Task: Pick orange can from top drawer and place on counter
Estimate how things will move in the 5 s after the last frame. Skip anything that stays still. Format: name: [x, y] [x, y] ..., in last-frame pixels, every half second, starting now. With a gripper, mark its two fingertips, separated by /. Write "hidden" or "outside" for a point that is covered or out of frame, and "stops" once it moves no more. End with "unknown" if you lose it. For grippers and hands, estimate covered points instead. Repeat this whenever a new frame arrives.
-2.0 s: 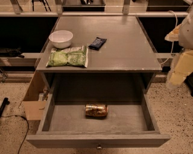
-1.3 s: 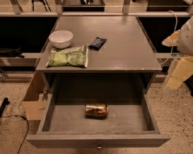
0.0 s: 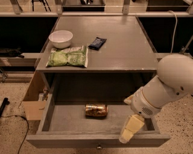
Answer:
robot gripper: [122, 141]/[124, 101] [118, 137]/[124, 102] [112, 128]/[122, 98] [105, 121]/[119, 94] [100, 120]/[115, 94] [95, 118]/[112, 93] [92, 115]/[109, 92] [91, 115]/[109, 93] [91, 114]/[107, 95] [92, 114]/[104, 99] [93, 113]/[101, 103]

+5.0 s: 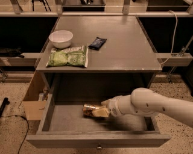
orange can: [94, 111] [94, 110] [94, 111] [97, 109] [104, 102] [109, 92] [110, 81] [117, 69] [124, 58] [117, 64] [114, 66]
robot gripper: [93, 113]/[101, 103] [92, 113]/[100, 104] [92, 113]/[100, 104] [95, 111]/[103, 102] [102, 106]/[111, 96] [107, 96]/[115, 86] [108, 84]/[117, 74] [114, 73]/[124, 62] [121, 62]/[131, 50] [115, 68]/[123, 57] [112, 70]/[120, 59]

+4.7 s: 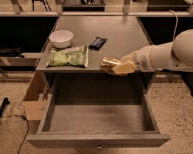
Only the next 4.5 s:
orange can: [115, 66] [113, 66] [112, 65] [113, 62] [120, 55] [119, 55] [116, 50] [116, 50] [117, 50] [118, 49]
robot gripper: [112, 70]/[121, 59] [111, 69]/[119, 59] [110, 69]/[117, 59] [112, 66]/[118, 56] [118, 57]/[124, 49] [117, 57]/[123, 48] [114, 52]/[120, 44] [114, 52]/[120, 44] [114, 51]/[122, 42] [115, 51]/[123, 41]

